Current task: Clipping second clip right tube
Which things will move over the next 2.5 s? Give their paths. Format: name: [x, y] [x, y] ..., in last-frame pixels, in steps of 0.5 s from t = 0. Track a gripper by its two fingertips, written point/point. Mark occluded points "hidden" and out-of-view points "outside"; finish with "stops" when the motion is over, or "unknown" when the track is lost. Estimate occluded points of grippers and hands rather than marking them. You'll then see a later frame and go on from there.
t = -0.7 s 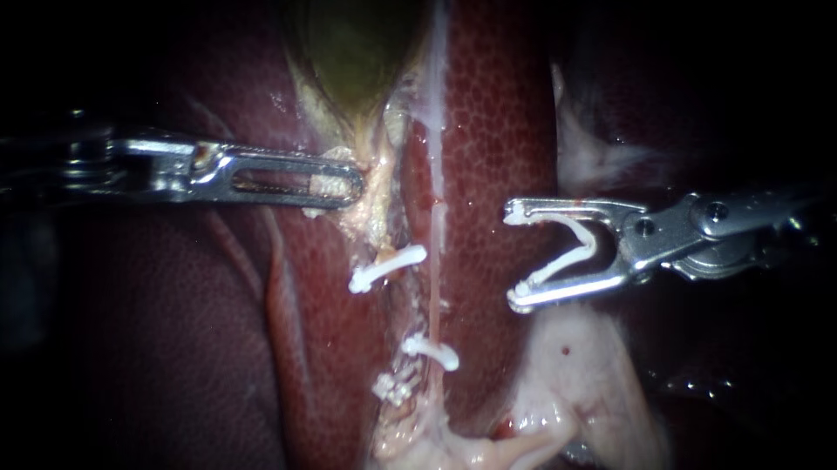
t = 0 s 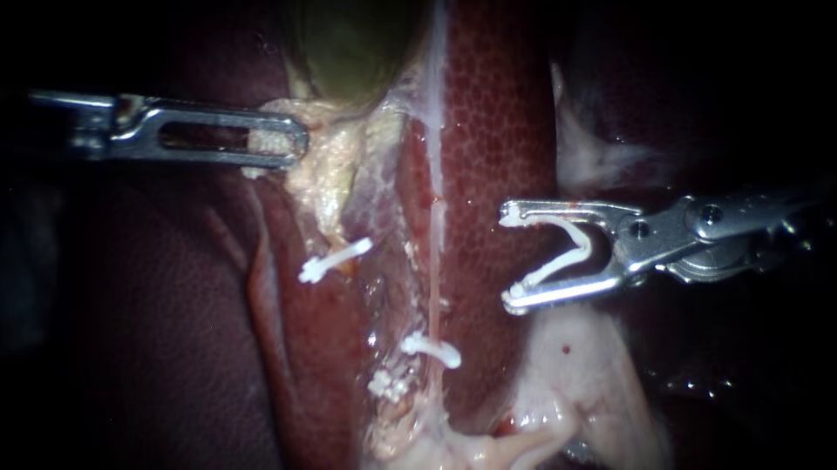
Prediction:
white open surgical clip: [547, 251] [530, 273] [476, 318] [442, 336] [428, 343] [426, 338]
right gripper: [500, 211]/[505, 304] [485, 232]/[488, 320] [441, 286]/[441, 358] [408, 309]/[408, 373] [392, 334]/[392, 364] [390, 334]/[390, 351]

